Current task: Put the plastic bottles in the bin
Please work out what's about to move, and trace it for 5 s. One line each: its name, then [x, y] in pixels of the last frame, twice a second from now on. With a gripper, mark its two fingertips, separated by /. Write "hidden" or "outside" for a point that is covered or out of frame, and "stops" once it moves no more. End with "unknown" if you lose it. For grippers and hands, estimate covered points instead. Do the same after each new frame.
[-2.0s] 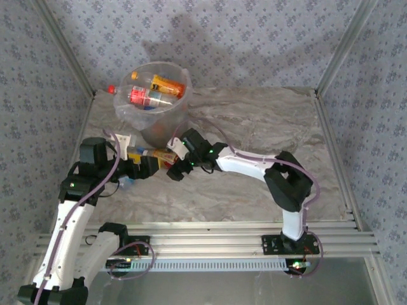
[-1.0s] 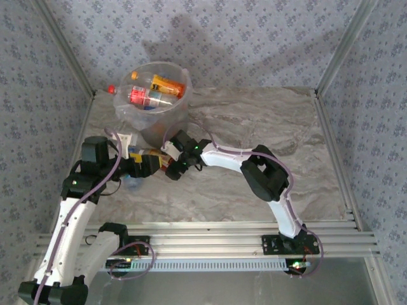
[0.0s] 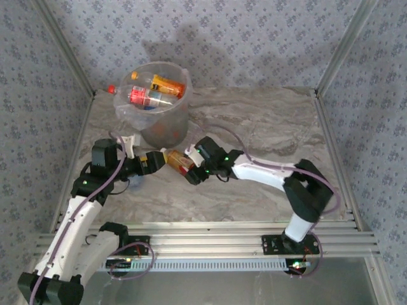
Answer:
amber tea bottle with red label and white cap: [179, 161] [188, 147] [190, 143] [188, 135] [173, 94] [165, 59] [165, 60] [166, 63] [167, 67] [169, 71] [169, 71]
robot's left gripper: [150, 160]/[165, 157] [174, 159]/[187, 151] [188, 152]/[196, 144] [189, 148]/[195, 142] [168, 93]/[174, 86] [161, 64]/[168, 55] [161, 64]/[169, 55] [158, 70]/[168, 58] [150, 72]/[163, 59] [132, 75]/[148, 65] [119, 140]/[138, 131]
robot's right gripper: [188, 176]/[198, 166] [194, 163]/[206, 154] [195, 161]/[206, 153] [194, 162]/[207, 152] [204, 154]/[221, 141] [214, 157]/[232, 145] [222, 157]/[241, 146] [223, 158]/[242, 147] [223, 158]/[242, 147] [222, 158]/[240, 148] [217, 159]/[234, 149]

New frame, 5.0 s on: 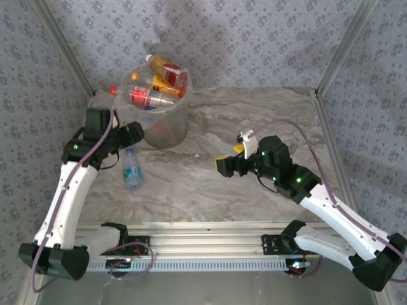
clear water bottle with blue cap: [132, 168] [132, 168] [132, 168] [123, 159] [108, 144] [101, 115] [120, 77] [141, 68] [151, 71] [155, 74] [155, 78]
robot's left gripper: [119, 139]/[138, 130] [121, 169]/[142, 160] [121, 178]/[141, 167] [127, 178]/[139, 170] [112, 170]/[124, 160] [98, 138]/[110, 127] [121, 86]/[131, 74] [148, 80]/[156, 68] [156, 82]/[165, 65] [153, 81]/[163, 62] [142, 83]/[157, 63]
robot's right gripper: [217, 159]/[234, 149] [207, 165]/[222, 152] [207, 167]/[221, 153] [206, 168]/[220, 154] [206, 167]/[220, 154] [207, 165]/[222, 151] [209, 164]/[224, 150] [210, 164]/[226, 150] stops

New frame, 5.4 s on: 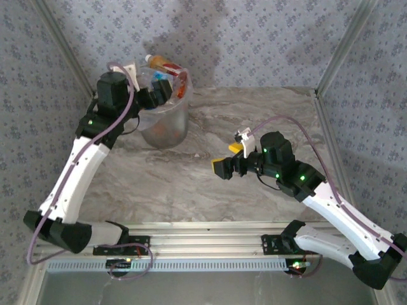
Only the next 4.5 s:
robot's left gripper: [144, 90]/[167, 84] [138, 125]/[162, 129] [128, 147]/[152, 149] [109, 158]/[134, 154] [111, 157]/[134, 154] [111, 152]/[134, 149] [112, 150]/[135, 147] [116, 145]/[137, 143] stops
robot's right gripper: [212, 161]/[229, 148] [224, 150]/[245, 141] [247, 150]/[272, 145] [272, 154]/[297, 156] [277, 157]/[300, 160] [273, 145]/[295, 147] stops

